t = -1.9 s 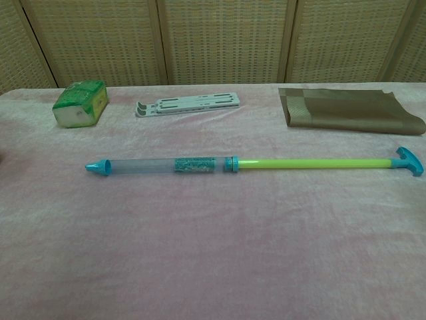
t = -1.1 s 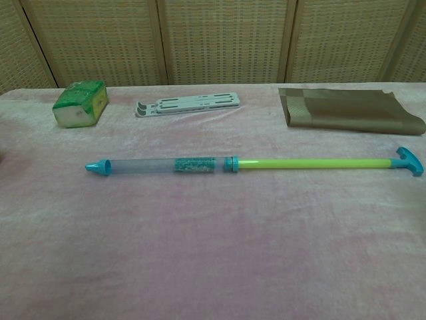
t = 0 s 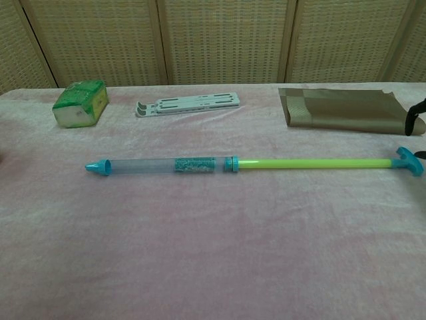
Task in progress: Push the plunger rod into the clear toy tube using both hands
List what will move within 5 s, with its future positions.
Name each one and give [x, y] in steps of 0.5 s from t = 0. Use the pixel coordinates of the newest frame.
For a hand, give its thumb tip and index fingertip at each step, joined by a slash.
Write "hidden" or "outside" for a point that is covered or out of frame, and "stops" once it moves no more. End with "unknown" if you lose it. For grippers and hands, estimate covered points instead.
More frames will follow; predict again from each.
clear toy water tube with green plunger: [253, 164] [253, 164] [253, 163] [253, 163] [253, 164] [249, 165] [238, 153] [251, 132] [259, 122] [263, 119] [259, 119]
left robot hand: outside outside outside outside outside outside outside outside [0, 135]/[6, 109] [20, 135]/[30, 113] [47, 136]/[61, 115]
right robot hand: [415, 155]/[408, 135] [402, 163]/[397, 147] [397, 164]/[394, 156] [398, 165]/[396, 157] [397, 168]/[396, 161] [393, 169]/[391, 162] [393, 144]/[390, 135] [418, 115]/[415, 106] outside outside outside

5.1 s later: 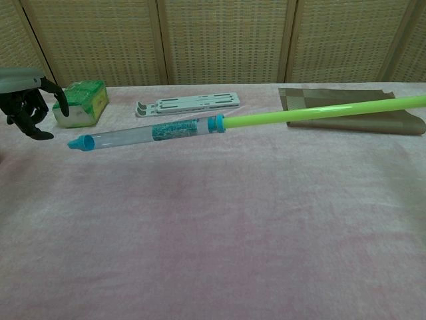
clear toy water tube with green plunger: [258, 119] [252, 119] [248, 116] [252, 131] [248, 126] [248, 124] [247, 127] [250, 134] [250, 143] [246, 152] [244, 157]
left robot hand: [52, 137]/[67, 115] [65, 146]/[81, 125] [71, 151]/[88, 128] [77, 152]/[92, 131] [77, 169]/[94, 143] [83, 167]/[93, 157] [83, 162]/[93, 151] [98, 160]/[108, 149] [115, 161]/[126, 149] [126, 161]/[138, 147] [129, 163]/[141, 149]
right robot hand: outside outside [425, 105]/[425, 95] outside outside outside [425, 108]/[423, 97] [410, 122]/[404, 112] [386, 140]/[380, 129] [364, 157]/[358, 145] [351, 165]/[346, 153]

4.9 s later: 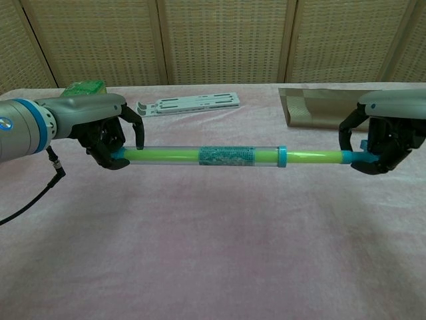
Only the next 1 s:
clear toy water tube with green plunger: [244, 156] [243, 159] [258, 225]
left robot hand: [128, 162]/[140, 149] [132, 166]/[146, 150] [118, 180]/[142, 141]
right robot hand: [352, 165]/[347, 153] [349, 166]/[344, 154] [383, 179]/[360, 149]

